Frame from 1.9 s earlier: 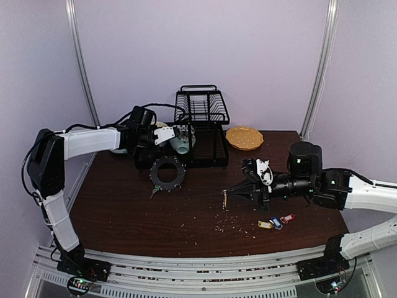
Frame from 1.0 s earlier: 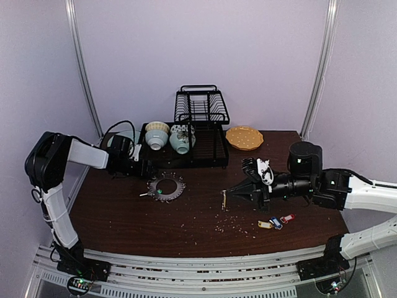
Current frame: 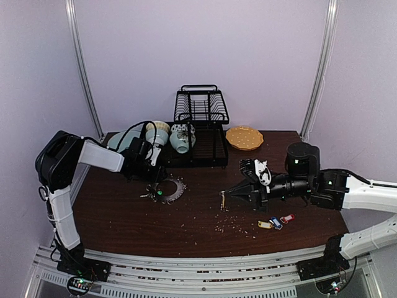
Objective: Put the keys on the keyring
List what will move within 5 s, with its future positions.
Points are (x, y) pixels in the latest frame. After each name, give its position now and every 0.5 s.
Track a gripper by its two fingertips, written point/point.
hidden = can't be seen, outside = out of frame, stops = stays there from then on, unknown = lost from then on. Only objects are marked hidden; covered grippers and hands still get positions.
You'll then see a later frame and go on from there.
metal ring disc with keyrings: (167, 188) (167, 188) (165, 178) (163, 168) (161, 164) (159, 161) (159, 161) (160, 160) (159, 169) (158, 174) (159, 174)
key with green tag: (152, 194) (152, 194) (154, 188) (157, 181) (153, 176) (148, 171) (148, 170) (148, 169) (146, 174) stops
robot's left gripper: (158, 173)/(167, 176) (162, 173)/(169, 176) (165, 172)/(165, 173) (159, 148)/(159, 148) (158, 150)/(158, 150) (156, 148)/(156, 148) (155, 148)/(157, 149) (145, 138)/(159, 151) (139, 148)/(152, 159) (131, 167)/(143, 167) (145, 172)/(152, 172)

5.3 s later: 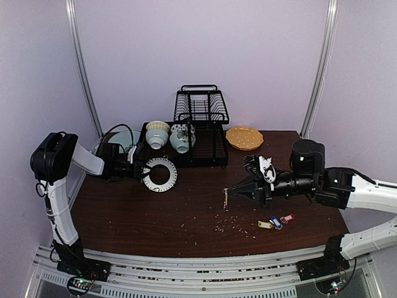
metal ring disc with keyrings: (159, 174) (158, 163) (171, 168) (189, 189) stops
key with yellow tag: (226, 198) (228, 195) (230, 170) (226, 160) (220, 169) (214, 173) (212, 172) (211, 171) stops
key with green tag: (146, 177) (141, 176) (145, 179) (156, 194) stops
robot's left gripper: (152, 171)/(154, 171) (152, 158)/(153, 158) (165, 162)/(165, 162) (183, 178)/(183, 179) (185, 177)/(185, 178) (185, 179)/(185, 180) stops
robot's right gripper: (229, 190)/(229, 190) (231, 187)/(231, 187) (236, 148)/(236, 148) (230, 150)/(230, 150) (223, 162)/(223, 162) (215, 170)/(215, 170) (216, 164)/(216, 164) (213, 168)/(213, 168) stops

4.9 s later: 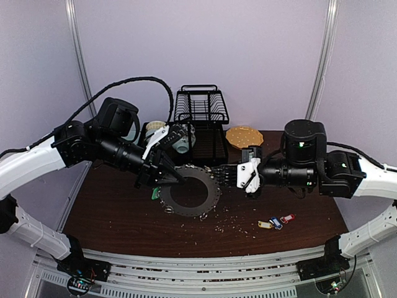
metal ring disc with keyrings: (189, 191) (189, 191) (189, 191) (188, 189) (186, 186) (186, 185) (185, 185) (184, 185) (181, 182) (179, 170) (178, 167)
key with yellow tag: (208, 170) (208, 171) (209, 172) (209, 170) (208, 168) (204, 167) (203, 167) (207, 170) (203, 169) (187, 156) (182, 154)
robot's left gripper: (184, 181)/(184, 182) (184, 181)/(184, 182) (184, 181)/(184, 182) (184, 182)/(184, 183) (182, 177)/(182, 178) (181, 176)/(181, 178) (180, 175)/(180, 176) (180, 179)/(180, 180) (169, 169)/(169, 170) (167, 162)/(167, 162) (167, 161)/(167, 162)
robot's right gripper: (213, 170)/(213, 170) (213, 170)/(213, 170) (214, 167)/(214, 167) (213, 166)/(213, 166) (211, 166)/(211, 166) (210, 165)/(210, 165) (211, 159)/(211, 159) (216, 152)/(216, 152) (230, 142)/(230, 141) (224, 153)/(227, 145) (226, 153)/(232, 143)

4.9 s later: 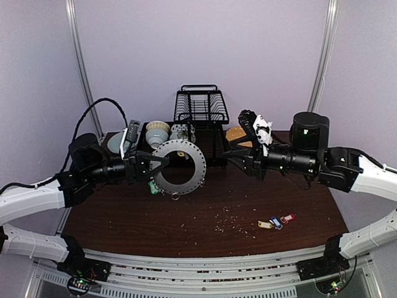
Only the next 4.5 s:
metal ring disc with keyrings: (178, 167) (176, 166) (172, 164) (170, 169) (174, 175) (174, 177) (179, 204) (178, 221) (176, 222) (175, 222)
key with yellow tag: (182, 154) (181, 153) (176, 152) (177, 158) (180, 163) (180, 165) (185, 191) (191, 205) stops
key with green tag: (153, 187) (152, 186) (150, 186) (149, 189) (152, 193) (152, 195) (157, 216) (157, 225) (155, 224) (154, 223)
robot's left gripper: (167, 160)/(167, 161) (165, 159)/(165, 159) (160, 159)/(160, 159) (160, 163)/(160, 163) (164, 169)/(165, 169) (164, 170)/(165, 170) (171, 206)/(171, 206) (170, 217)/(176, 212) (139, 181)/(159, 183) (87, 160)/(109, 155)
robot's right gripper: (225, 153)/(230, 143) (239, 150)/(250, 142) (257, 172)/(268, 168) (277, 212)/(285, 208) (289, 217)/(296, 216) (286, 214)/(292, 214) (276, 202)/(282, 202) (266, 192)/(288, 192) (272, 169)/(294, 172) (300, 150)/(320, 160)

